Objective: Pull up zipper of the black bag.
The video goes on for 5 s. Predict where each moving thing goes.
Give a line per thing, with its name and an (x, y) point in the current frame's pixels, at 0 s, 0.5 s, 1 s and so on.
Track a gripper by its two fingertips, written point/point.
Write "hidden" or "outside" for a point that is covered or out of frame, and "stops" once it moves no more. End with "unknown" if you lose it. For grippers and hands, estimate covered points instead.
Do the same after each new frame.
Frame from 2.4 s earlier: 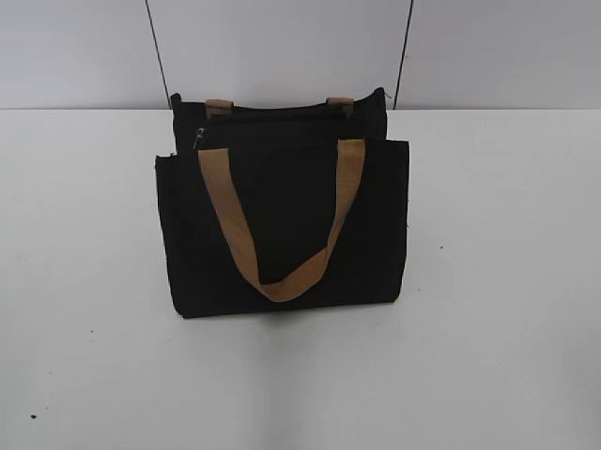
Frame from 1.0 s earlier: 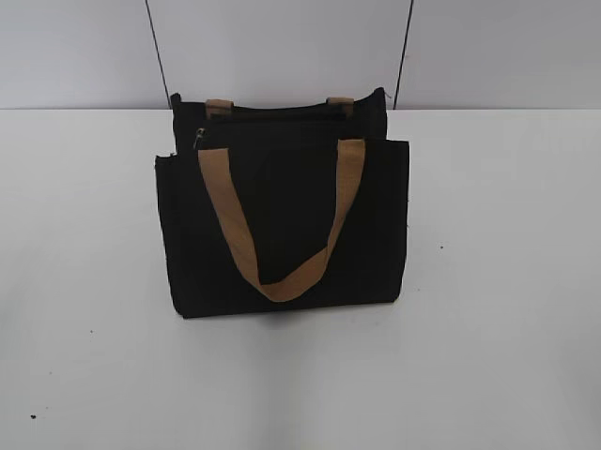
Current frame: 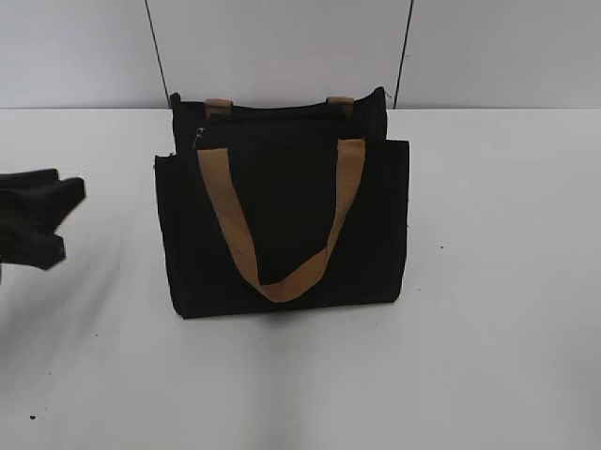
metal zipper pull: (199, 138) (196, 137) (193, 136) (184, 127) (189, 117) (197, 116) (197, 117) (197, 117) (192, 115) (187, 115) (182, 119)
robot's left gripper: (62, 175)/(84, 184) (157, 198)/(175, 216) (193, 204)/(209, 221) (187, 191)/(189, 192) (120, 90)/(123, 91) (116, 112)/(119, 114) (134, 158)/(136, 160) (108, 117)/(110, 119) (96, 94)/(98, 96) (83, 65)/(86, 68) (112, 80)/(114, 83)
robot's right gripper: outside outside outside outside outside outside outside (541, 36)/(592, 30) (260, 39)/(311, 31) (194, 61)/(234, 55) (171, 103)/(208, 99)

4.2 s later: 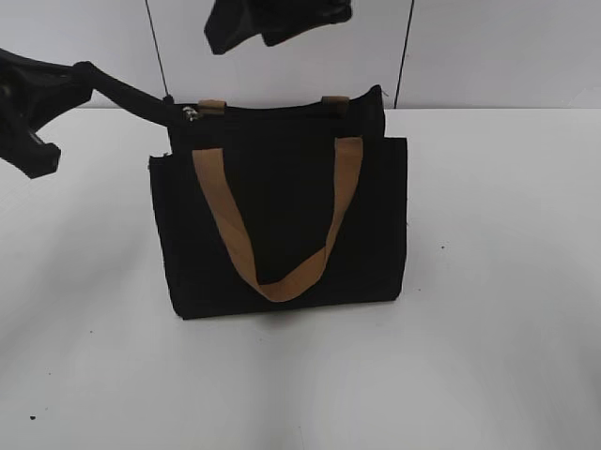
black tote bag with brown handles: (280, 207) (275, 209) (270, 211) (268, 212) (268, 212) (268, 212) (268, 212) (268, 212) (267, 211) stops
metal zipper pull: (190, 113) (185, 116) (181, 119) (178, 123) (179, 123) (179, 122) (179, 122) (179, 122) (179, 116) (179, 102) (186, 101)
robot's left gripper: (89, 79)/(92, 82) (92, 69)/(95, 72) (113, 81)/(115, 85) (115, 86)/(117, 90) (115, 86)/(117, 90) (115, 86)/(117, 90) (117, 86)/(119, 89) (117, 85)/(120, 89) (117, 85)/(120, 89) (88, 96)/(90, 99) (88, 136)/(90, 139)
robot's right gripper: (218, 44)/(263, 37) (183, 76)/(222, 71) (169, 104)/(203, 100) (164, 110)/(192, 109) (164, 103)/(190, 102) (163, 105)/(189, 105) (164, 114)/(186, 116) (159, 112)/(181, 114) (169, 123)/(175, 123) (177, 95)/(178, 95) (175, 66)/(175, 66)

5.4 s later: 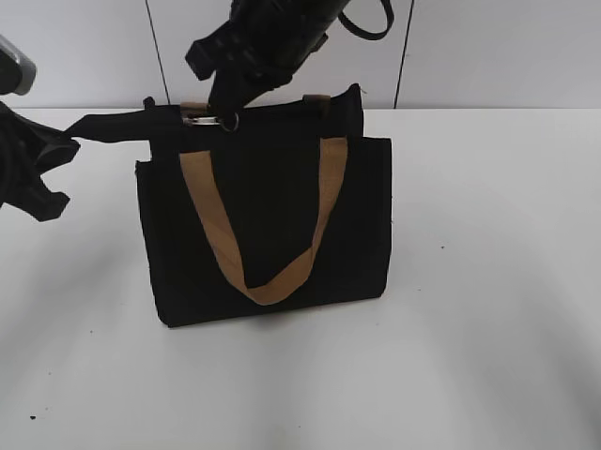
metal zipper pull: (210, 121) (290, 119) (303, 120) (316, 122) (330, 123) stops
robot's left gripper: (74, 145)/(77, 148) (72, 156)/(75, 159) (76, 156)/(79, 158) outside/(54, 218) outside outside stops
robot's right gripper: (226, 112)/(226, 112) (310, 121)/(310, 121) (362, 97)/(363, 95) (318, 88)/(364, 64) (397, 55)/(453, 32) (466, 140)/outside outside stops

